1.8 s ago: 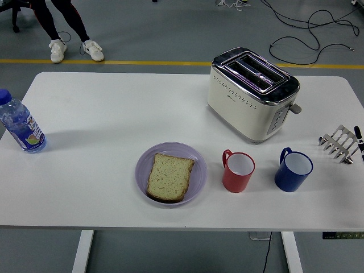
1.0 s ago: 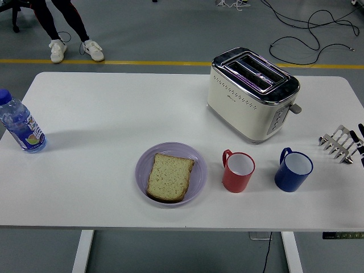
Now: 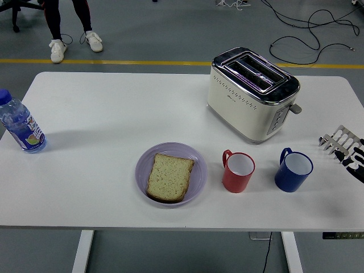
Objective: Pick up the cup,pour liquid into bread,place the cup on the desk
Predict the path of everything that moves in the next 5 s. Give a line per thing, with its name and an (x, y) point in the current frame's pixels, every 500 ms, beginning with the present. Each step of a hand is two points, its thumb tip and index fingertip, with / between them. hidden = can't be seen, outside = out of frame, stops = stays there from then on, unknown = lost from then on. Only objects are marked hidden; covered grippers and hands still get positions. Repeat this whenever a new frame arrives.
blue mug: (293, 170) (293, 170) (293, 170) (294, 170) (295, 169) (295, 169) (296, 168) (304, 162) (313, 149) (312, 114) (270, 119)
black and white robot hand: (336, 152)/(361, 140) (309, 172)/(339, 151) (289, 179)/(322, 154) (282, 172)/(315, 149) (278, 172)/(311, 151) (276, 169)/(309, 150) (278, 167)/(307, 150) (288, 161)/(315, 144) (297, 147)/(326, 132) (291, 115)/(326, 97) (251, 127)/(277, 97)

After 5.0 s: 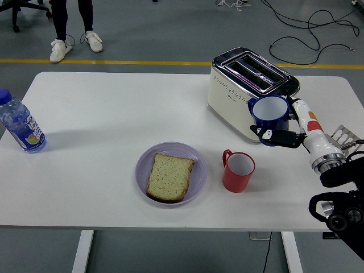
blue mug: (270, 119) (223, 118) (202, 122) (198, 125) (193, 129) (184, 130) (196, 115) (239, 101) (289, 115) (309, 138) (305, 155)
black and white robot hand: (251, 127)/(277, 97) (208, 134)/(225, 96) (195, 141)/(195, 105) (194, 142)/(184, 110) (191, 144)/(176, 115) (181, 147)/(170, 114) (185, 129)/(194, 94) (221, 109)/(248, 78) (270, 118)/(303, 96) (291, 140)/(324, 124) (288, 157)/(320, 143)

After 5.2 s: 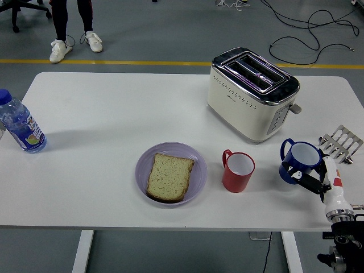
blue mug: (300, 162) (294, 169) (293, 172) stops
black and white robot hand: (283, 163)/(314, 149) (278, 170)/(308, 156) (277, 173)/(307, 158) (276, 173)/(306, 158) (275, 173)/(305, 159) (276, 173)/(304, 159) (275, 176)/(298, 151) (276, 179)/(301, 148) (277, 174)/(305, 144) (283, 162)/(315, 129) (314, 141)/(339, 110)

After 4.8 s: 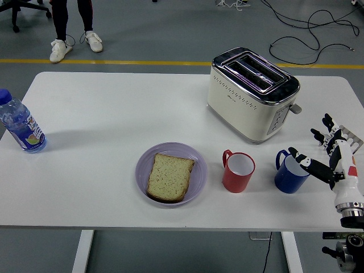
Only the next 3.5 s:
black and white robot hand: (289, 148)/(326, 114) (352, 129)/(358, 102) outside outside outside outside outside outside

